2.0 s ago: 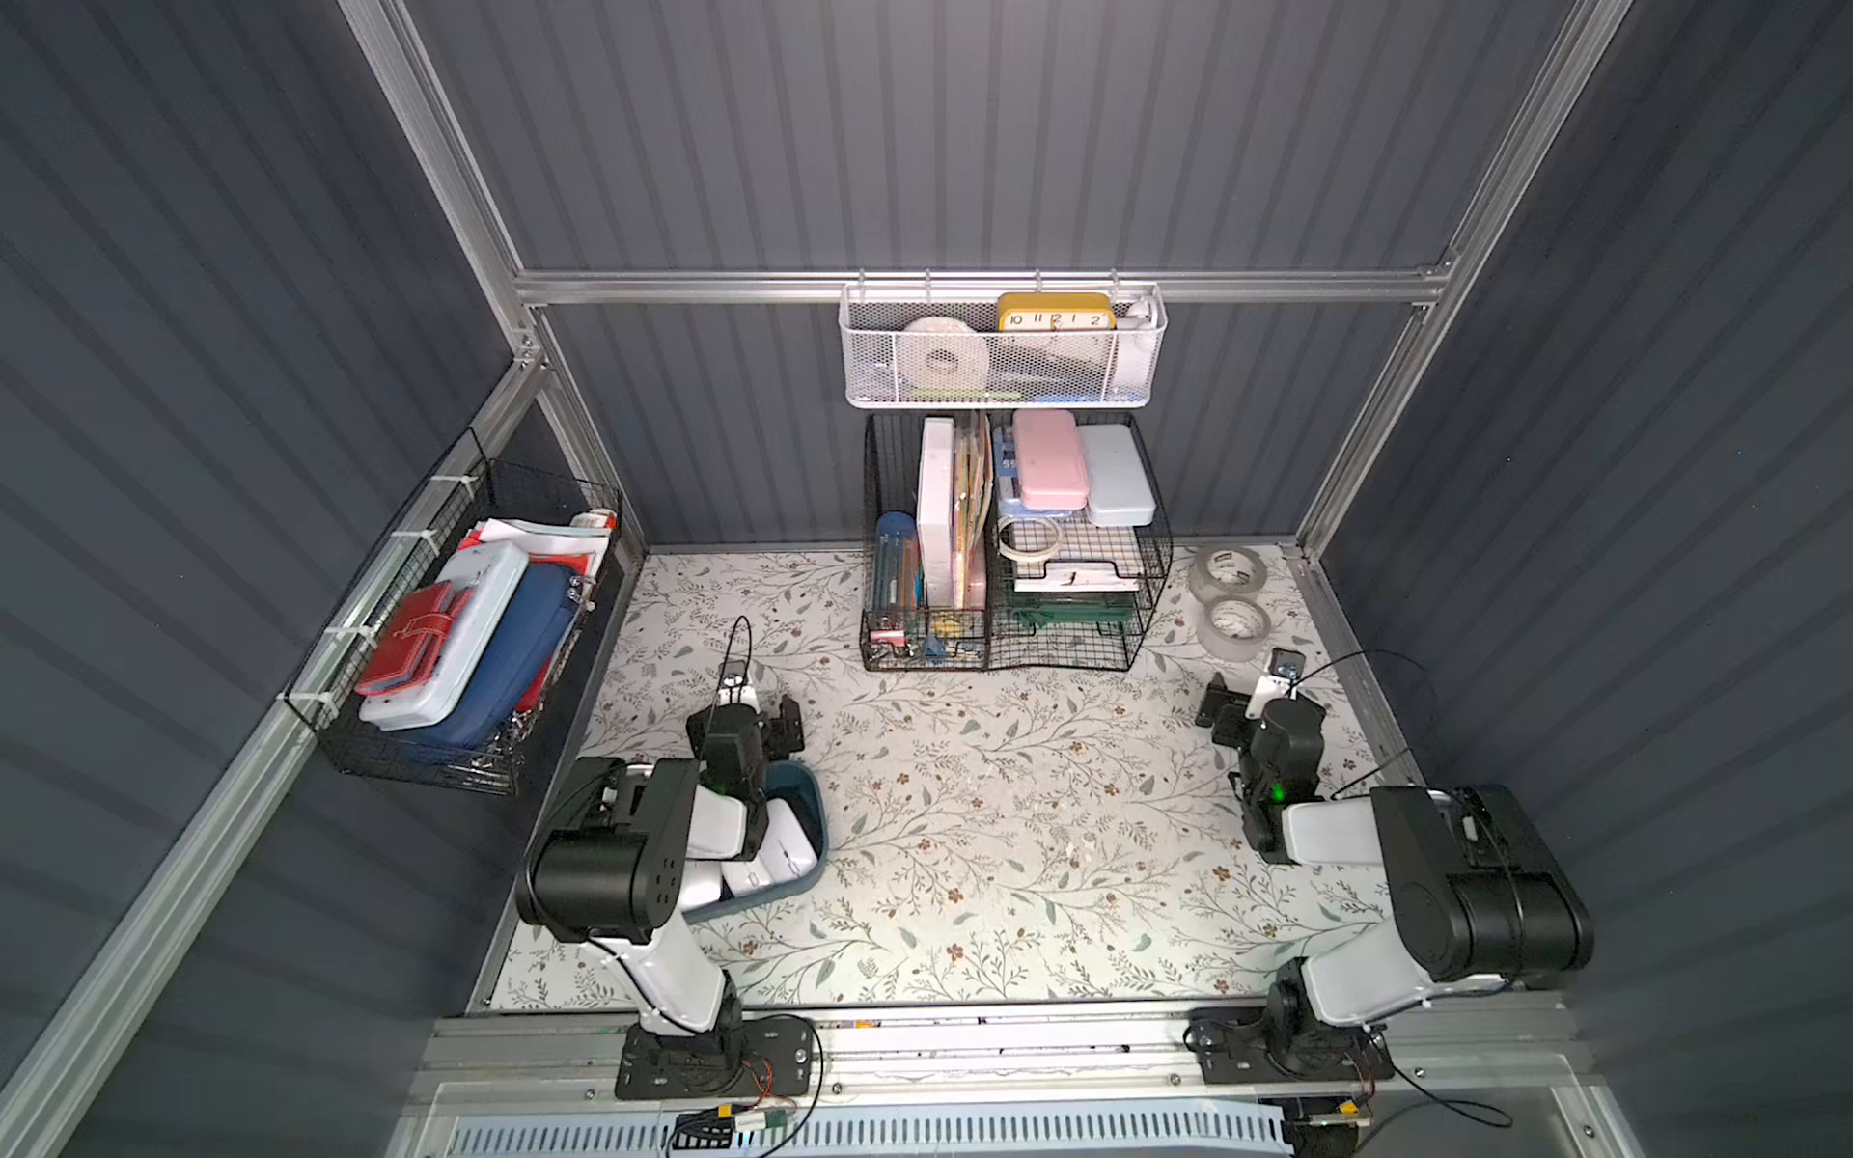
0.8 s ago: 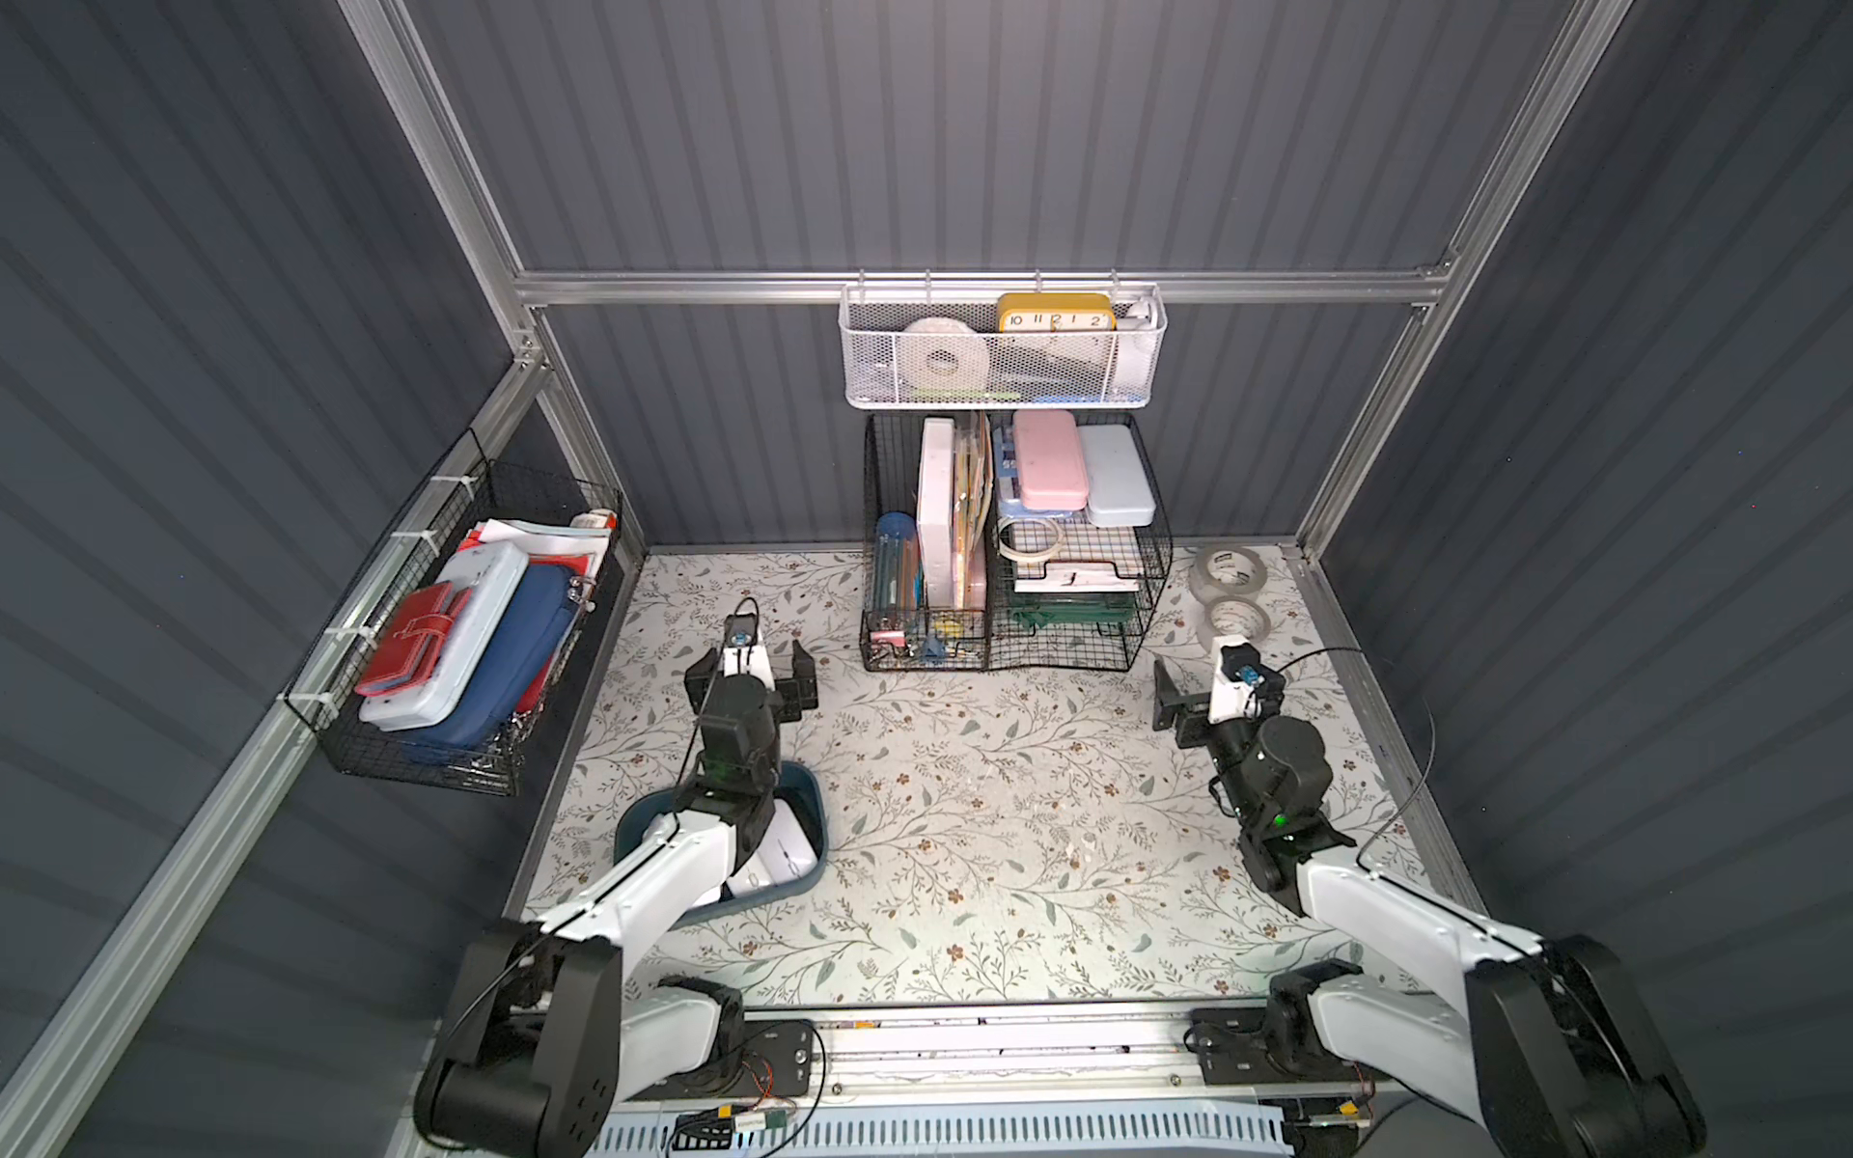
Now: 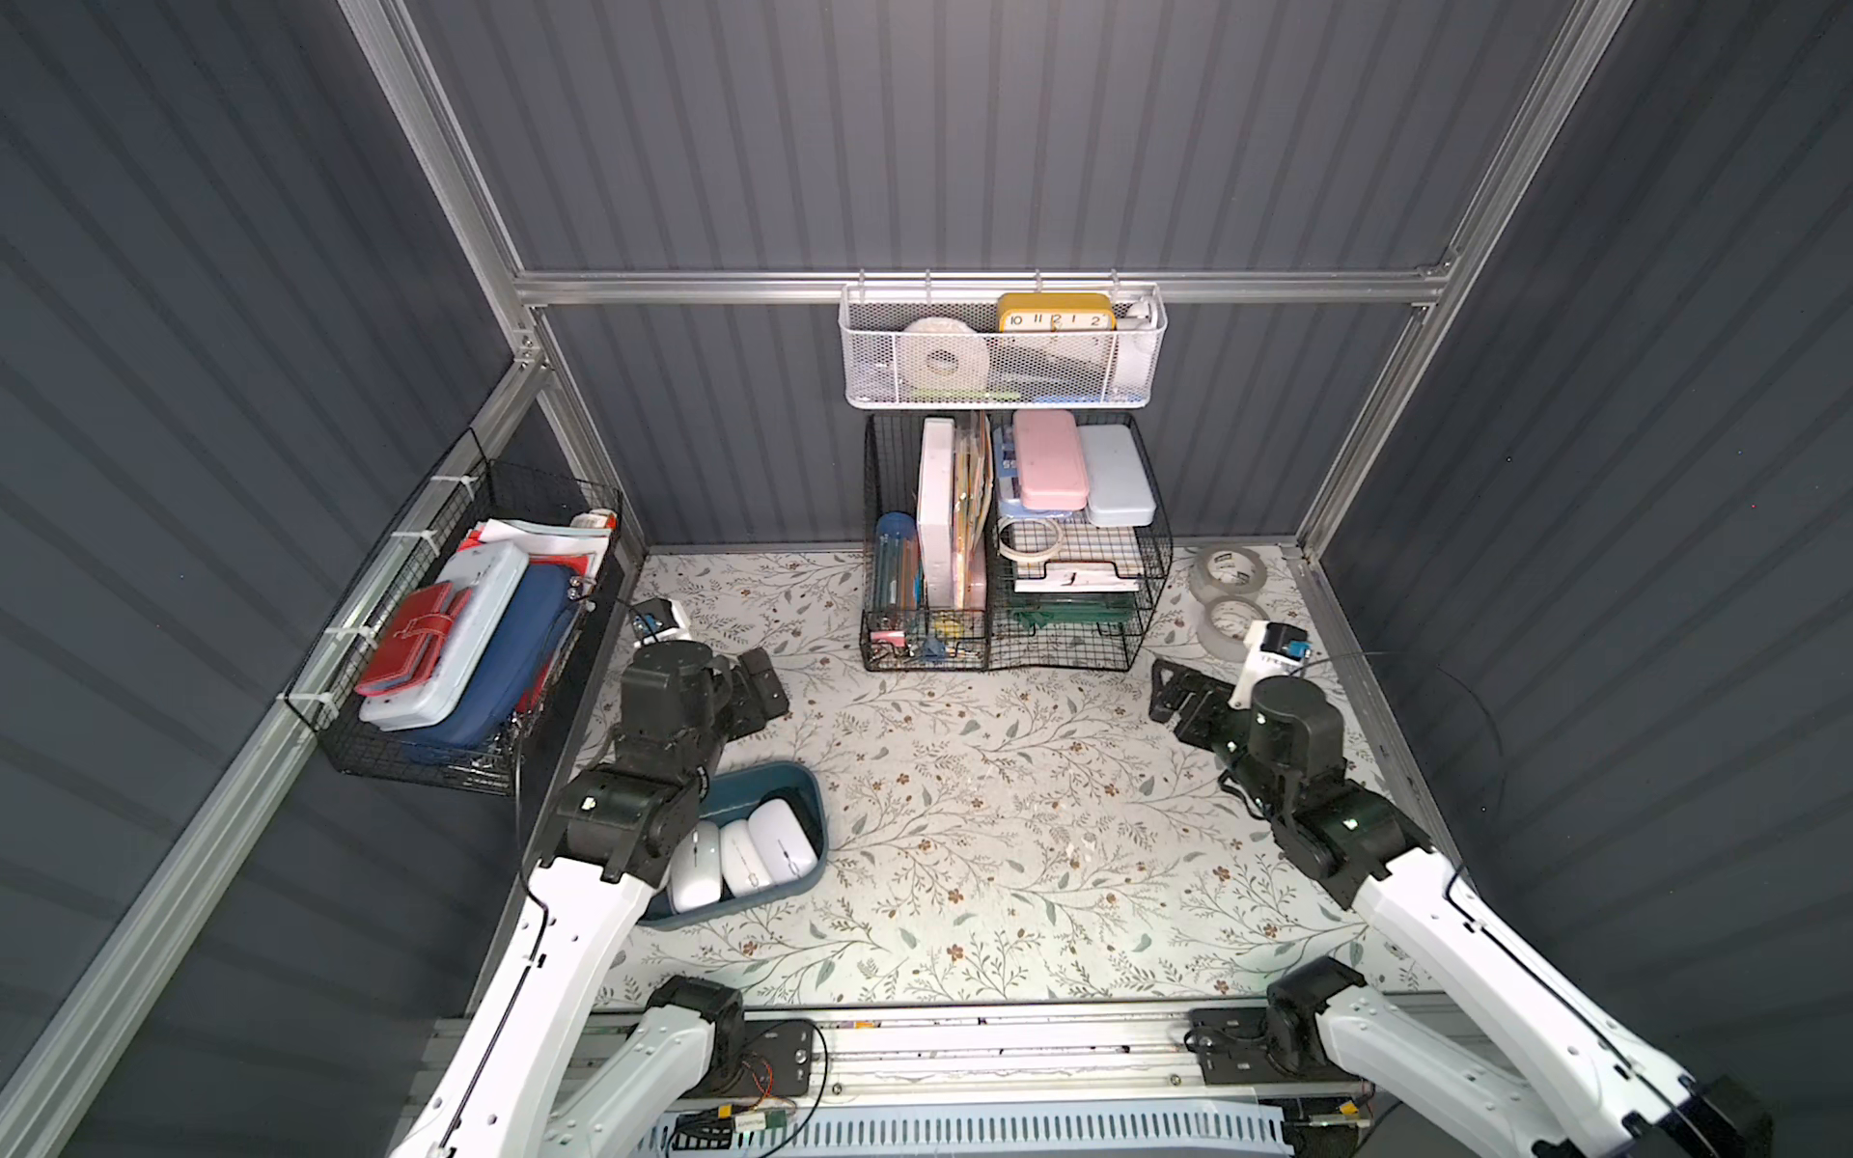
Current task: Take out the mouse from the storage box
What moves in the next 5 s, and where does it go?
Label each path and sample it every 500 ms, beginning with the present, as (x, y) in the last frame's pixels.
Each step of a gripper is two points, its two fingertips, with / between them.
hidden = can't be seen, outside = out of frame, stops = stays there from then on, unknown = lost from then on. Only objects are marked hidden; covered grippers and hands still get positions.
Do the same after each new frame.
teal storage box: (724, 842) (724, 842) (724, 842) (724, 842) (735, 837) (825, 813) (926, 788) (958, 782) stops
flat white mouse: (782, 840) (782, 840) (782, 840) (782, 840) (793, 831) (883, 825) (979, 795) (1010, 787) stops
silver mouse: (698, 866) (698, 866) (698, 866) (698, 866) (709, 857) (799, 828) (897, 803) (929, 793) stops
rounded white mouse: hidden hidden hidden hidden (672, 851) (761, 808) (860, 785) (892, 779) stops
white mouse: (744, 857) (744, 857) (744, 857) (744, 857) (755, 849) (843, 831) (941, 803) (973, 796) stops
robot's left gripper: (682, 687)/(765, 656) (641, 739)/(729, 703) (611, 755)/(700, 711) (610, 758)/(699, 713) (611, 758)/(699, 713) (669, 746)/(752, 712) (737, 788)/(809, 753) (805, 801)/(864, 772) (823, 800)/(879, 772) stops
robot's right gripper: (1154, 663)/(1221, 686) (927, 733)/(1002, 722) (814, 806)/(887, 778) (805, 815)/(876, 787) (821, 794)/(892, 776) (919, 793)/(990, 782) (1016, 767)/(1087, 769) (1014, 750)/(1086, 744) (974, 780)/(1040, 760) (981, 795)/(1044, 773) (984, 794)/(1034, 776)

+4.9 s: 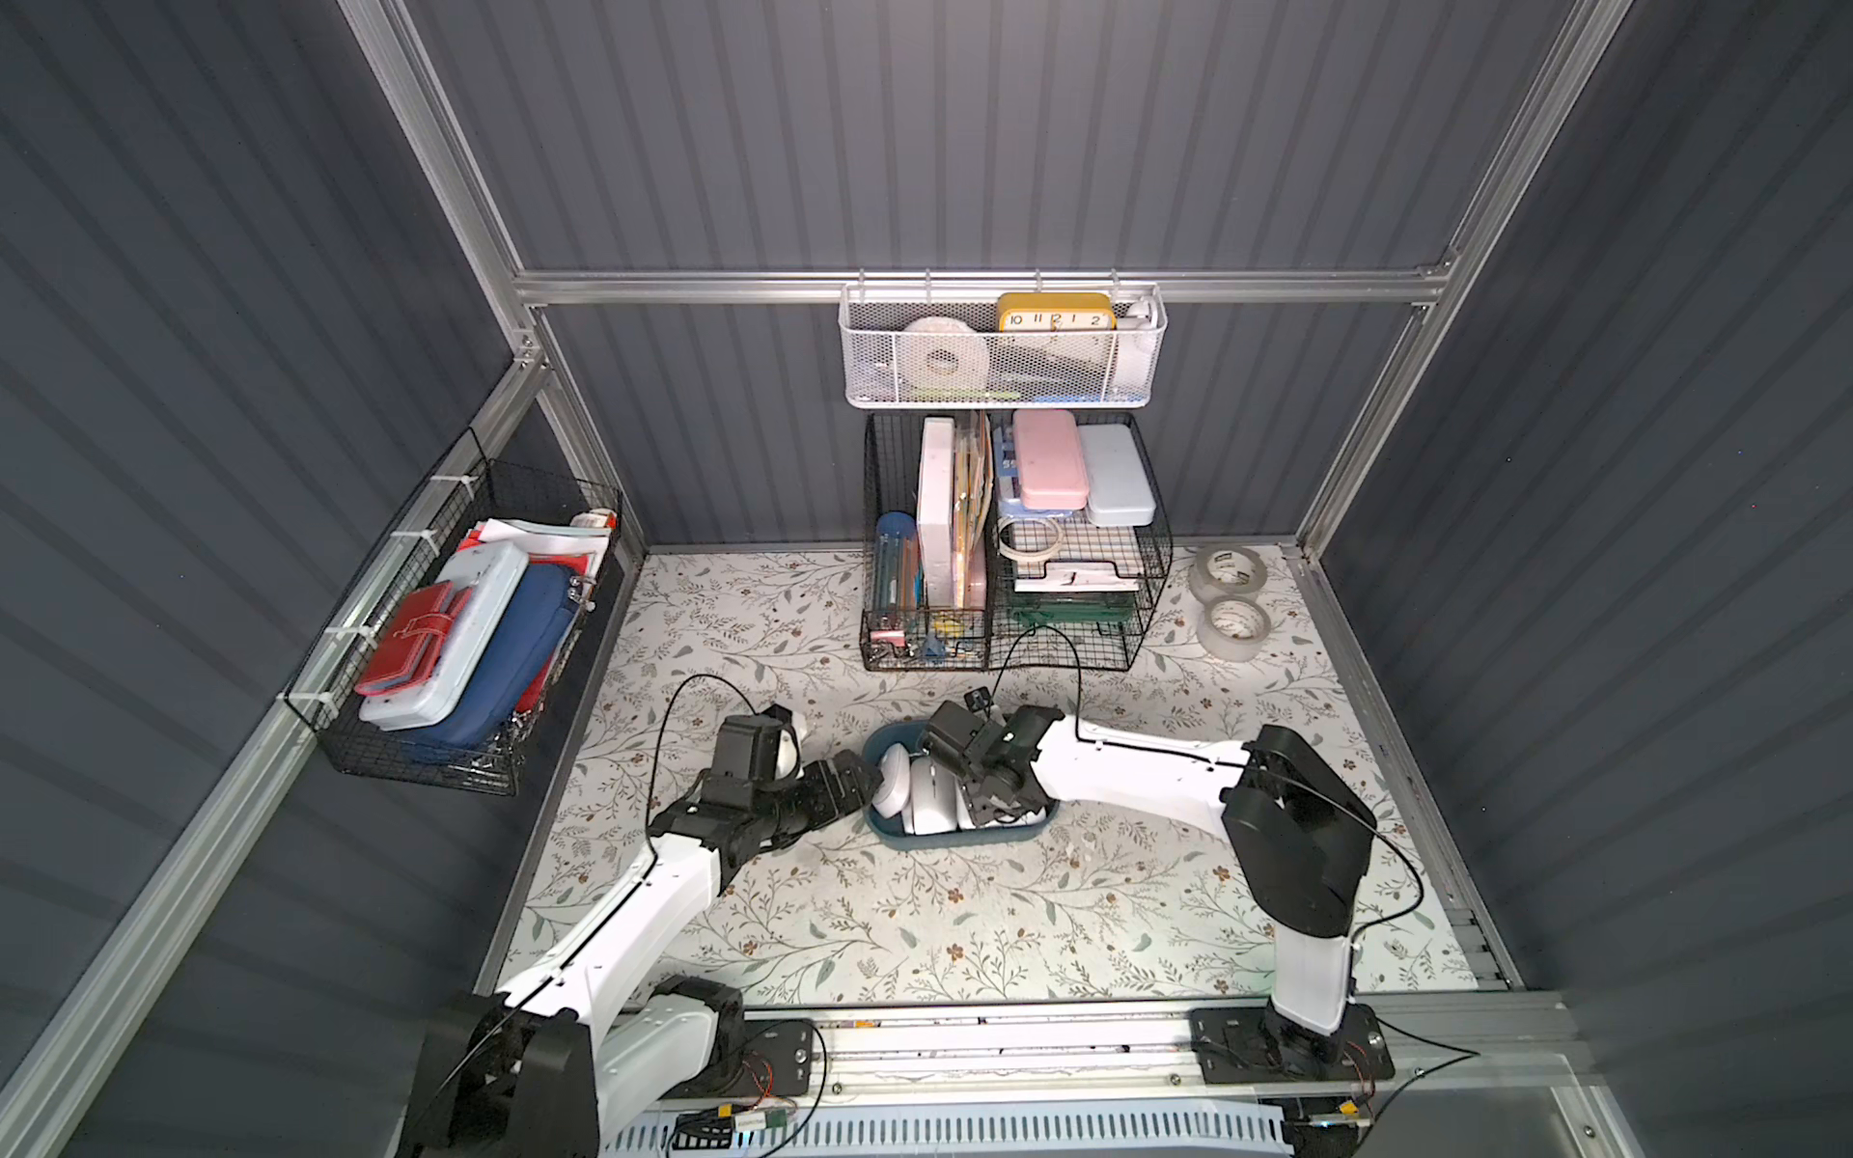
flat white mouse: (1010, 787) (1013, 790) (1013, 790) (1013, 787) (1080, 738) (1115, 756) (1109, 747) (1109, 744) hidden hidden (1109, 744)
robot's right gripper: (984, 796)/(1036, 776) (983, 788)/(1031, 772) (983, 786)/(1027, 773) (984, 769)/(1029, 758) (1055, 709)/(1103, 708) (1092, 732)/(1135, 737) (1084, 726)/(1132, 733) (1066, 692)/(1124, 699) (978, 741)/(1040, 740) (912, 790)/(973, 783) (906, 801)/(966, 794)

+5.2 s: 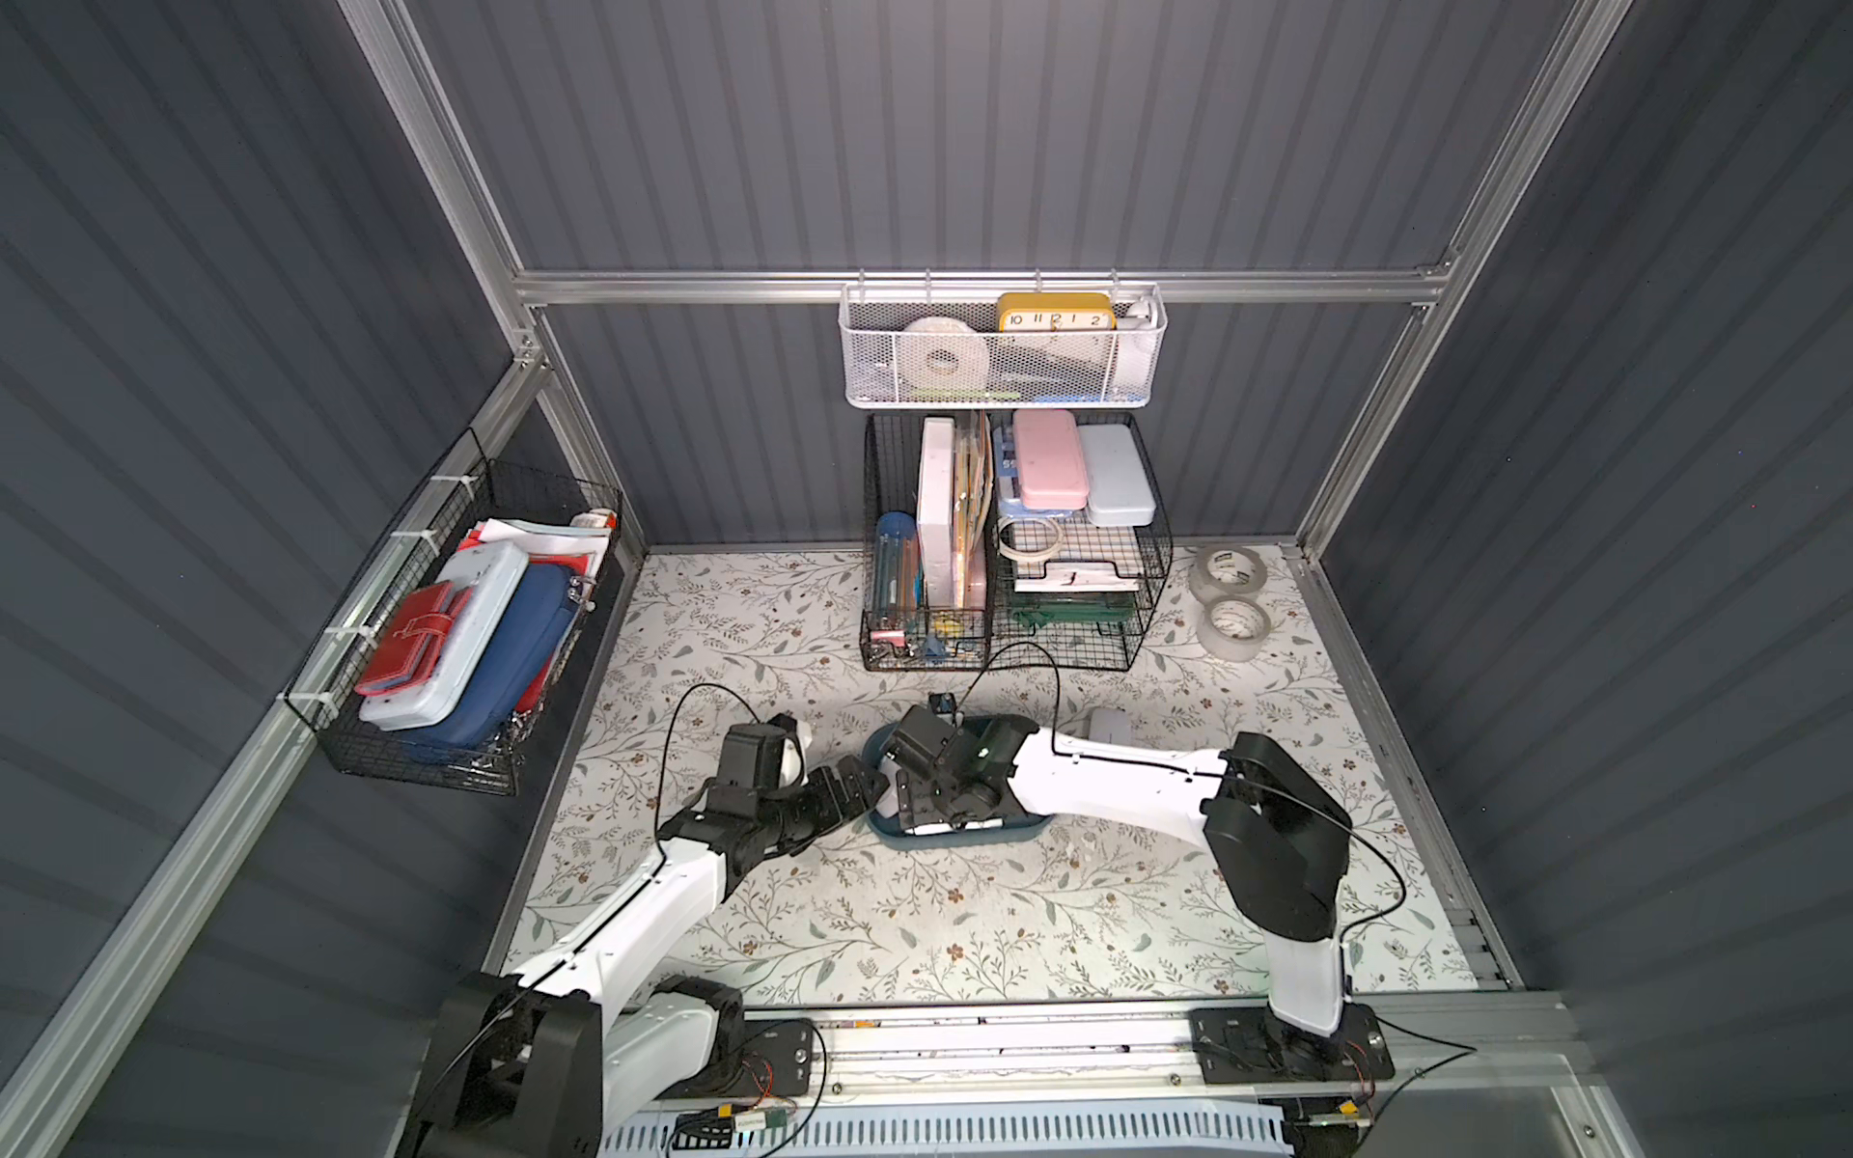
silver mouse: (929, 793) (929, 793) (929, 793) (929, 793) (940, 790) (991, 771) (1063, 767) (1141, 767) (1182, 760) (1173, 745) (1173, 741)
robot's left gripper: (836, 816)/(887, 784) (836, 820)/(887, 788) (836, 824)/(886, 792) (835, 824)/(886, 792) (835, 825)/(886, 793) (836, 824)/(887, 792) (842, 812)/(894, 782) (843, 811)/(896, 782) (842, 807)/(896, 778) (840, 806)/(895, 777) (830, 778)/(889, 752)
robot's right gripper: (906, 804)/(965, 797) (901, 805)/(959, 797) (909, 807)/(963, 799) (906, 803)/(958, 795) (913, 799)/(960, 792) (950, 752)/(1000, 749) (1082, 730)/(1132, 738) (1163, 738)/(1212, 754) (1161, 736)/(1207, 750) (1147, 733)/(1196, 748) (1150, 716)/(1207, 733)

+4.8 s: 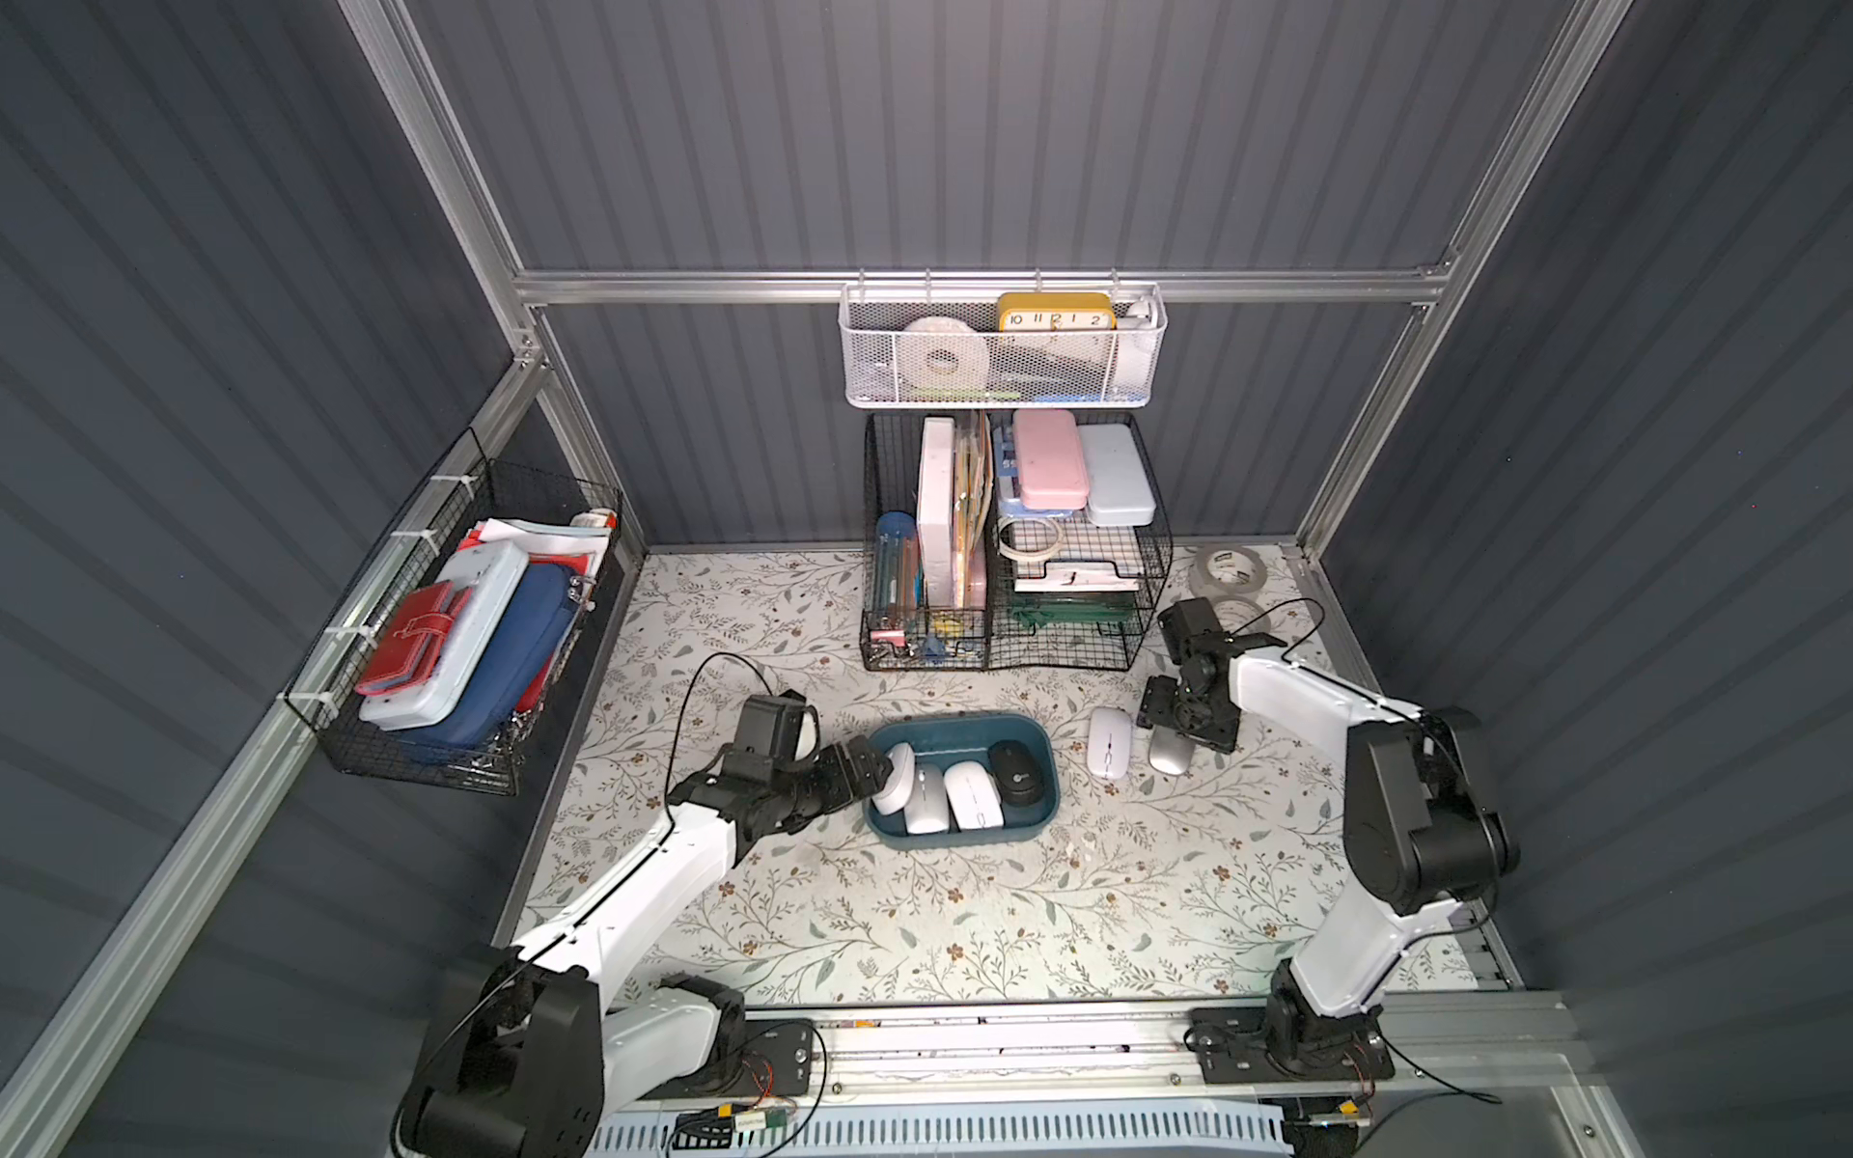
rounded white mouse: (895, 776) (895, 776) (895, 776) (895, 776) (895, 776) (895, 780) (895, 782) (895, 784) (938, 758) (1075, 773) (1135, 813)
robot's left gripper: (833, 797)/(890, 767) (862, 754)/(927, 744) (847, 767)/(918, 760) (814, 836)/(885, 813) stops
robot's right gripper: (1148, 723)/(1202, 740) (1136, 743)/(1194, 758) (1054, 740)/(1110, 755) (907, 752)/(959, 762) (885, 760)/(929, 769) (881, 763)/(912, 769) (879, 766)/(903, 771) (873, 771)/(894, 775) (915, 736)/(934, 741) (1073, 735)/(1091, 745) (1143, 793)/(1160, 806)

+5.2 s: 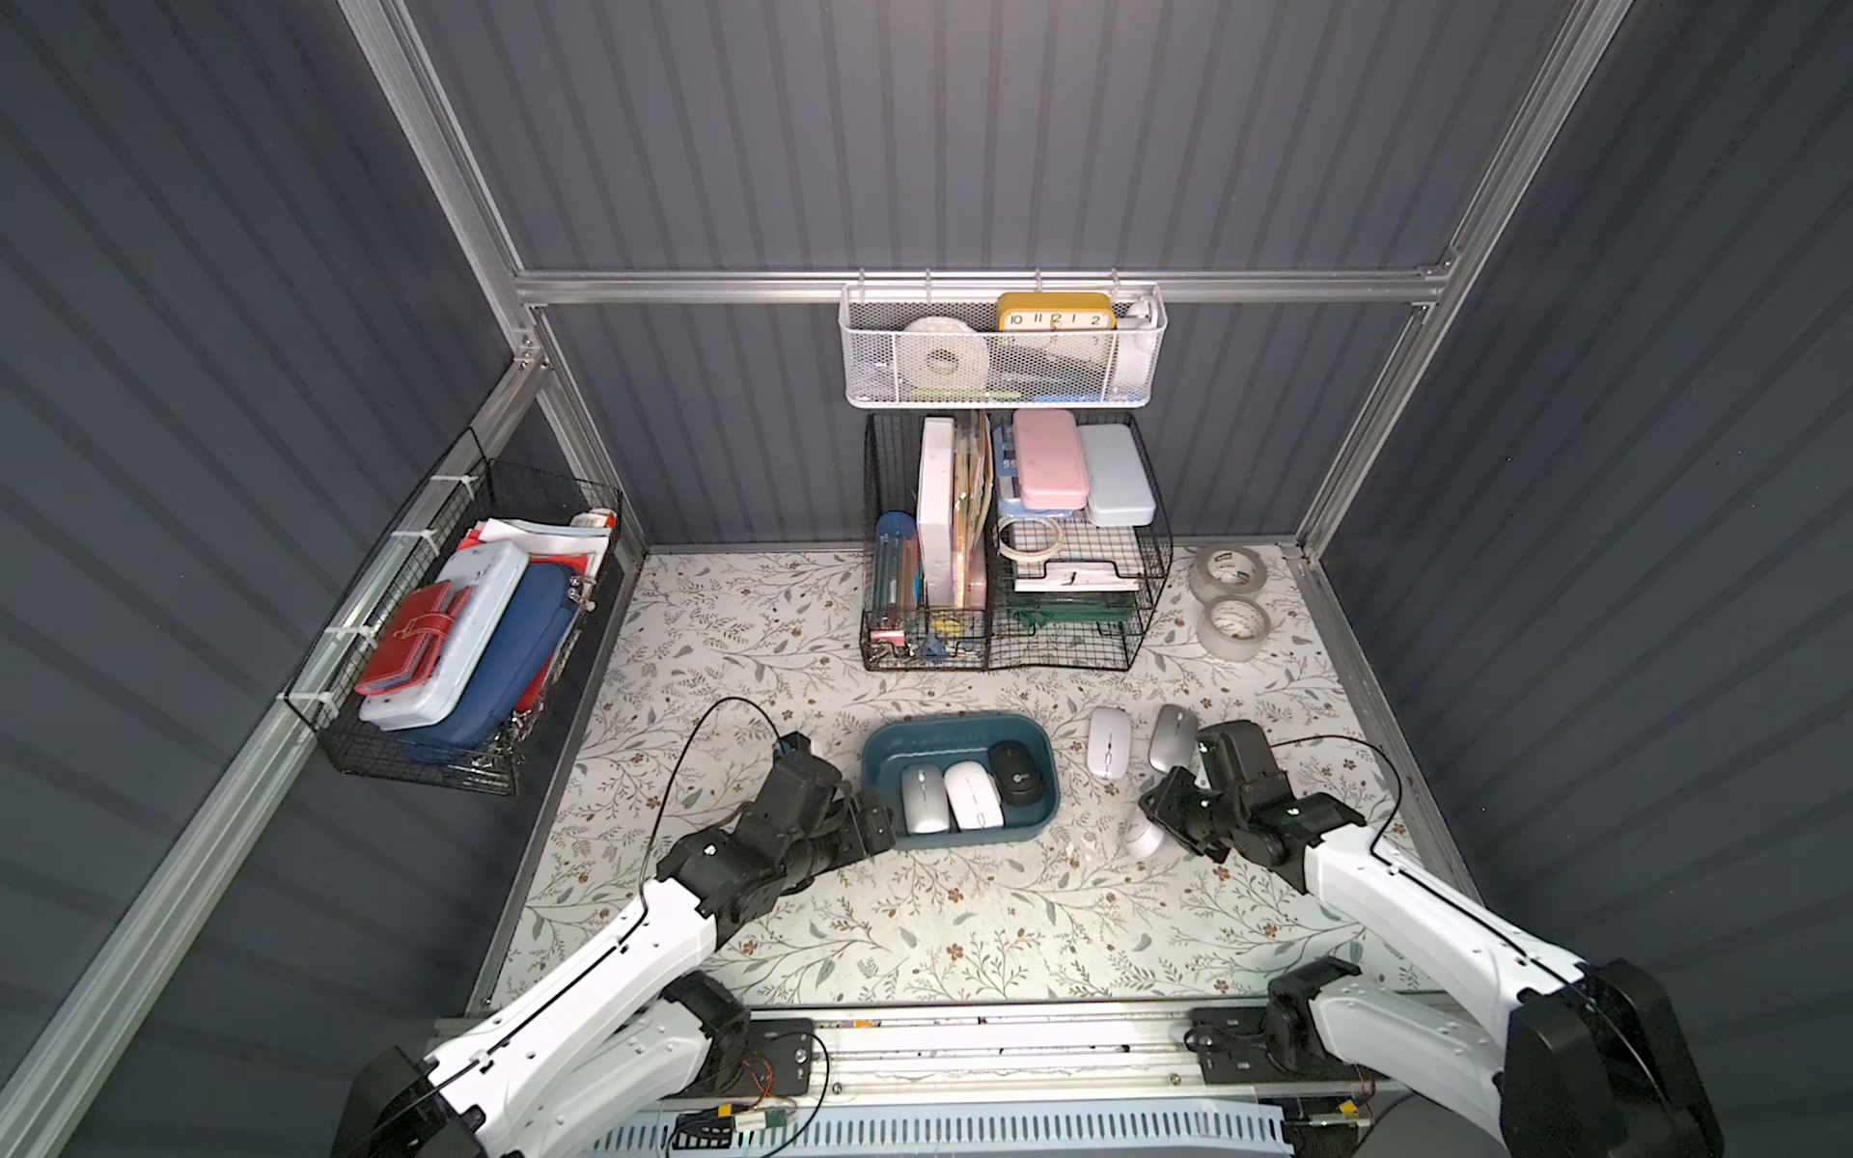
robot's left gripper: (824, 837)/(892, 811) (824, 838)/(892, 813) (825, 839)/(893, 814) (834, 798)/(905, 777) (877, 769)/(952, 762) (885, 786)/(951, 788) (889, 797)/(950, 801) (891, 803)/(948, 806) (892, 801)/(948, 804) (898, 789)/(948, 790) (899, 778)/(943, 779)

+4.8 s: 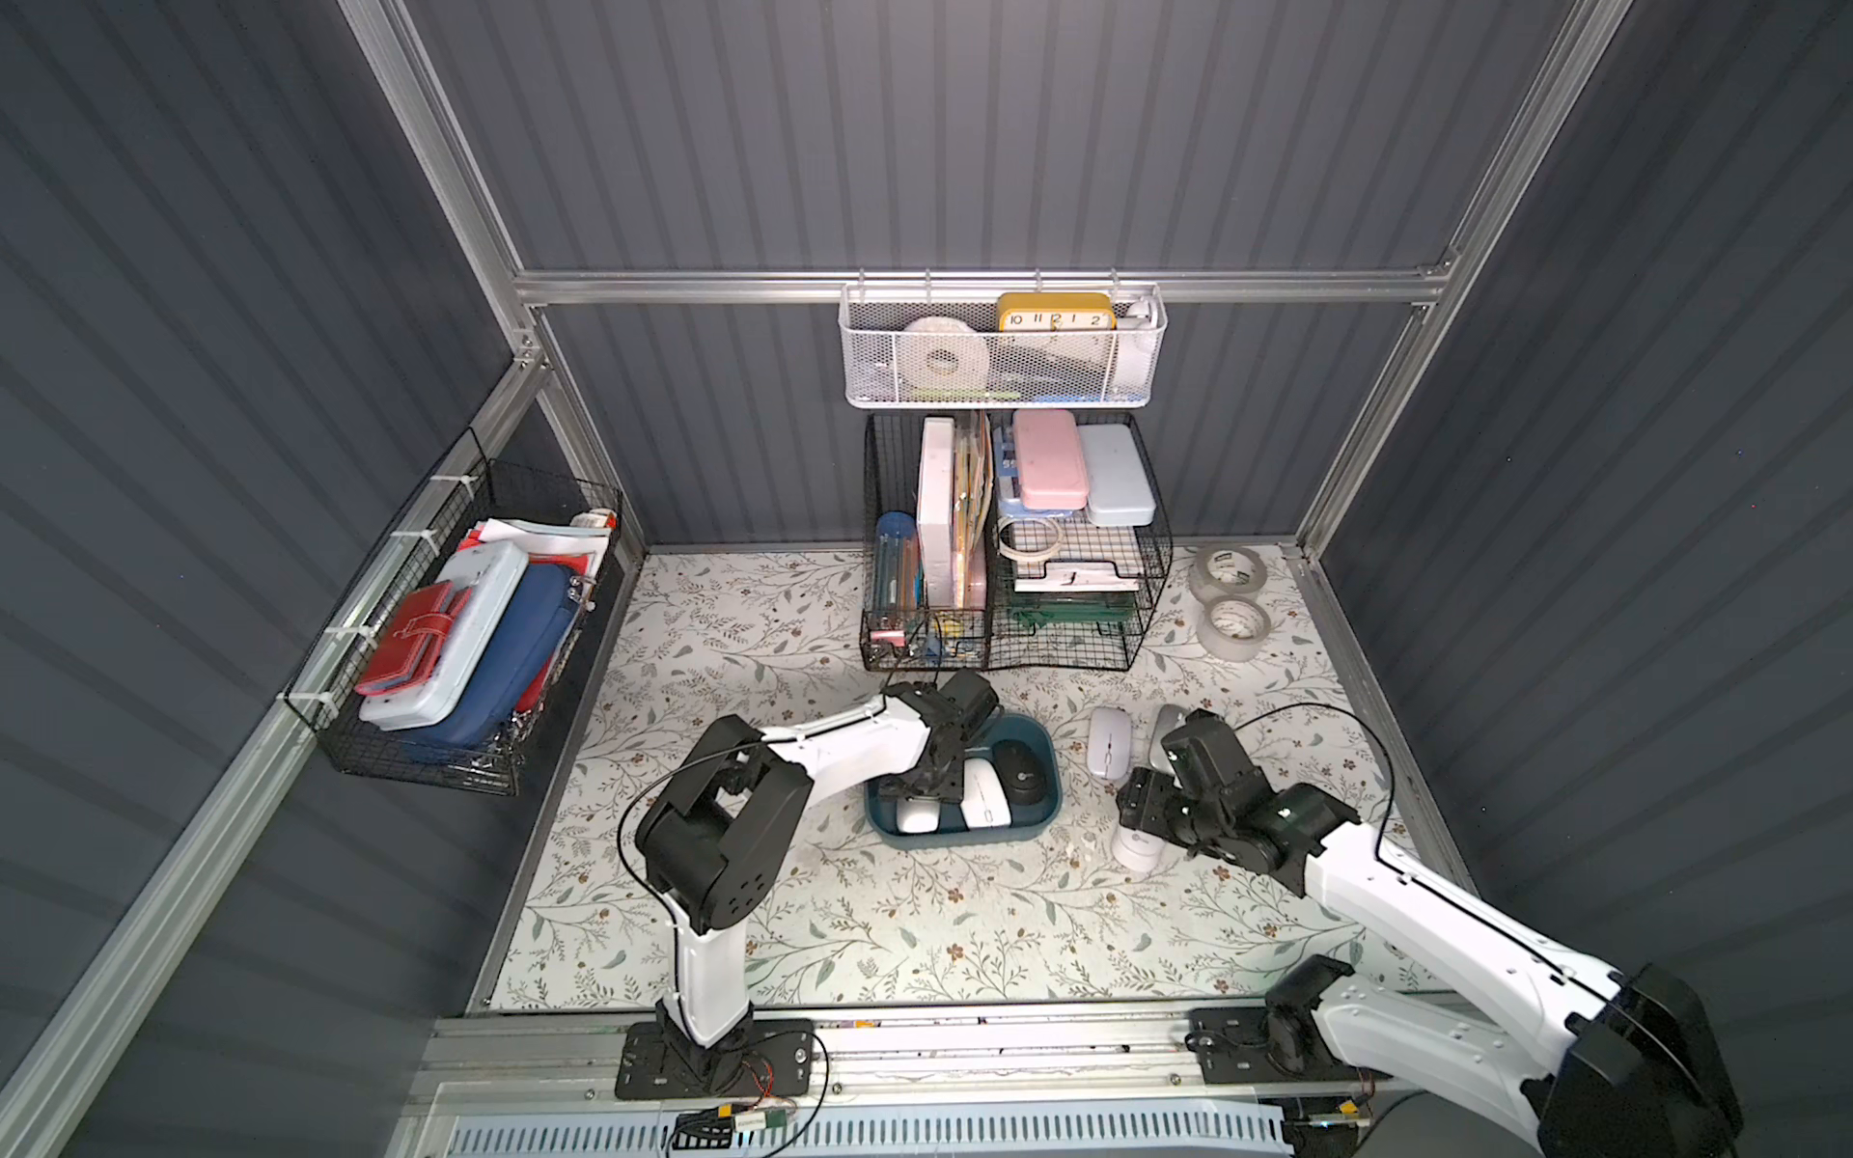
silver mouse: (918, 802) (918, 782) (856, 755) (822, 748) stops
robot's left gripper: (899, 787)/(943, 788) (899, 760)/(945, 760) (835, 717)/(883, 710) (794, 733)/(838, 721) (801, 750)/(842, 738) (792, 750)/(847, 730) (843, 753)/(910, 737) (931, 781)/(1001, 780) (943, 785)/(1013, 790) (945, 787)/(1013, 792) (932, 792)/(998, 796)

